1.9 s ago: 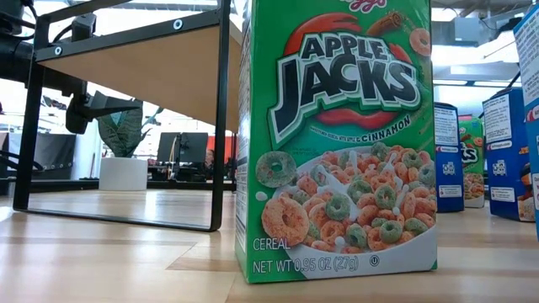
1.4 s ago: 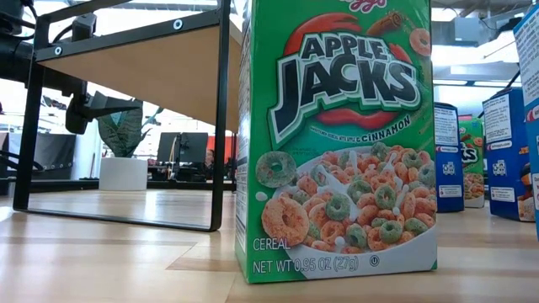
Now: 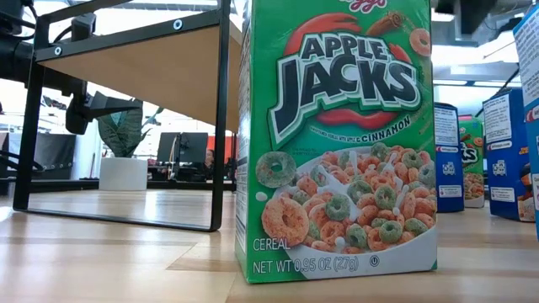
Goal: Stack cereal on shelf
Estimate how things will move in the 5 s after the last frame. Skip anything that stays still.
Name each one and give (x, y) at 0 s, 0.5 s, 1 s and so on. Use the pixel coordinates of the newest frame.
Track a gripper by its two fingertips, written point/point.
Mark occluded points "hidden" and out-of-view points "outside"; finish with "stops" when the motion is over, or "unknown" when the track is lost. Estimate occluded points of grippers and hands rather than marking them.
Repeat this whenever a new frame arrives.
right gripper: (413, 35)/(466, 35) (406, 42)/(462, 39) (383, 51)/(430, 44) outside outside outside (359, 93)/(393, 93) (362, 103)/(395, 103) (364, 109)/(396, 109) (366, 114)/(396, 114) (358, 97)/(387, 97)

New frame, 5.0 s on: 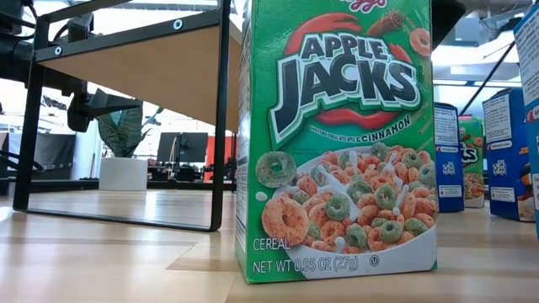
green Apple Jacks cereal box: hidden hidden (263, 19) (253, 13) (245, 15) (245, 22) hidden hidden hidden hidden hidden

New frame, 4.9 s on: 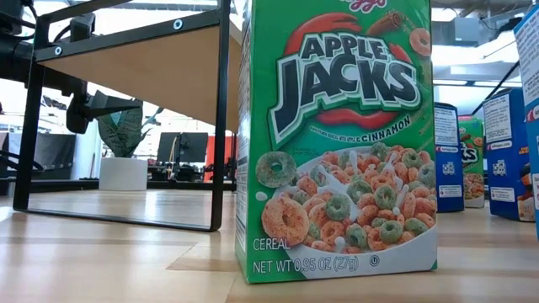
left gripper: (141, 107)/(140, 103) (141, 109)/(139, 104) (152, 76)/(148, 72) (170, 54)/(163, 53) (190, 52)/(178, 52) (204, 56)/(189, 57) (211, 57)/(194, 59) (211, 56)/(194, 57) (213, 52)/(196, 54) stops

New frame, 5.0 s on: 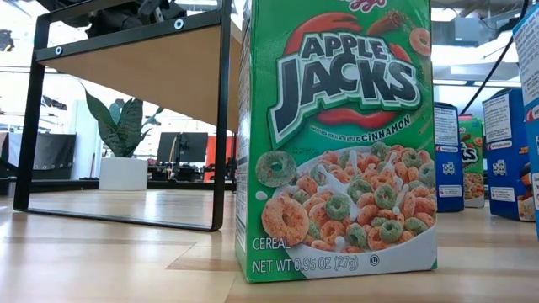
left gripper: (214, 52)/(197, 54) (214, 52)/(197, 54) (214, 52)/(197, 54) (214, 52)/(197, 54) (213, 51)/(196, 53) (208, 47)/(192, 49) (203, 43)/(188, 45) (190, 35)/(177, 36) (164, 21)/(157, 20) (157, 17)/(152, 15) (157, 17)/(152, 15)
right gripper: outside outside outside outside outside outside outside outside (392, 29)/(443, 28) outside (421, 19)/(487, 19)

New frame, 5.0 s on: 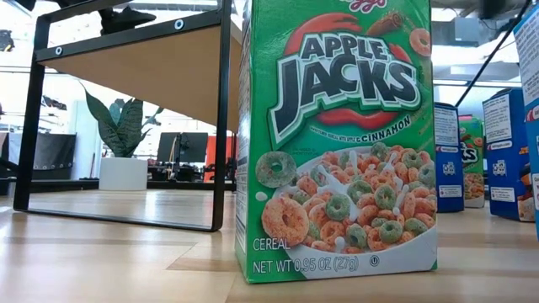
left gripper: (157, 17)/(152, 15) (154, 13)/(149, 11) (157, 19)/(152, 17) (160, 22)/(155, 20) (161, 23)/(156, 21) (161, 24)/(156, 22) (161, 24)/(156, 22) (160, 27)/(155, 25) stops
right gripper: (421, 19)/(487, 19) (459, 2)/(522, 32) outside outside outside outside outside outside outside outside outside

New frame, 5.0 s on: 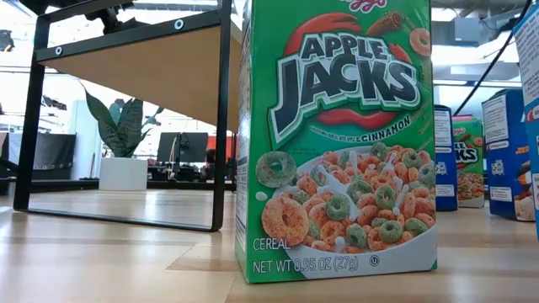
blue Frosted Flakes cereal box: hidden hidden (226, 14) (212, 21) (205, 25) (205, 25) (205, 25) (199, 25) (192, 25) stops
left gripper: (160, 29)/(155, 27) (160, 33)/(155, 30) (160, 35)/(155, 32) (160, 35)/(155, 32) (159, 35)/(154, 33) (158, 37)/(153, 35) (156, 40)/(151, 38) (152, 44)/(147, 41) (149, 48)/(144, 45) (148, 50)/(142, 48) (155, 49)/(150, 46)

